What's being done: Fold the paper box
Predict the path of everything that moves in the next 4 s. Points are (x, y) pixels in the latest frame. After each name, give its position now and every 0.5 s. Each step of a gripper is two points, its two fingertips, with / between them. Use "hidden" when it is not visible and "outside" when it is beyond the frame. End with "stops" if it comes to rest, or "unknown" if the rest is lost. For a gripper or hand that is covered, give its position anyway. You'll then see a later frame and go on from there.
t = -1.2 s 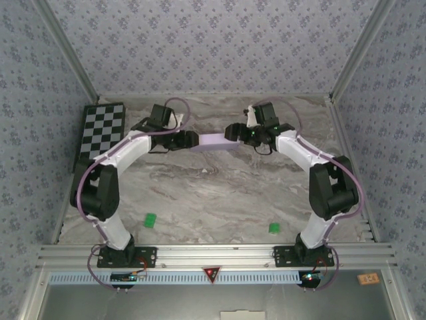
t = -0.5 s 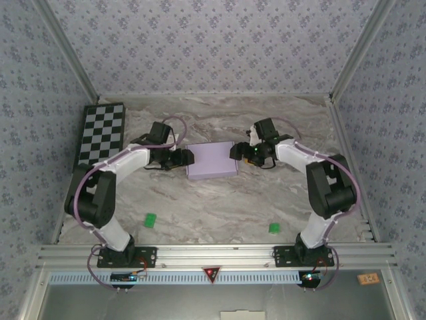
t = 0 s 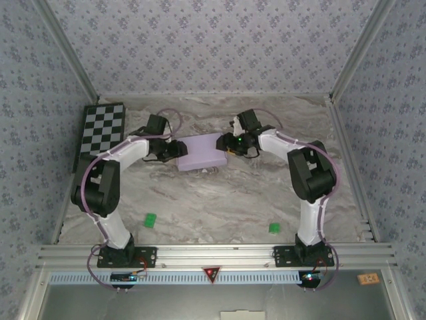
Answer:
lavender paper box: (201, 152) (170, 133) (156, 127) stops
robot's left gripper: (176, 157)/(186, 154) (146, 136)/(155, 132) (133, 132)/(142, 127) (132, 128)/(141, 123) (122, 136)/(138, 128) (120, 165)/(142, 159) (123, 159)/(144, 155) (121, 154)/(143, 151) (126, 153)/(147, 152)
robot's right gripper: (217, 148)/(226, 151) (185, 132)/(194, 135) (172, 123)/(180, 127) (172, 129)/(181, 132) (207, 125)/(223, 127) (268, 149)/(291, 152) (291, 161)/(314, 165) (283, 154)/(305, 155) (284, 153)/(306, 154)

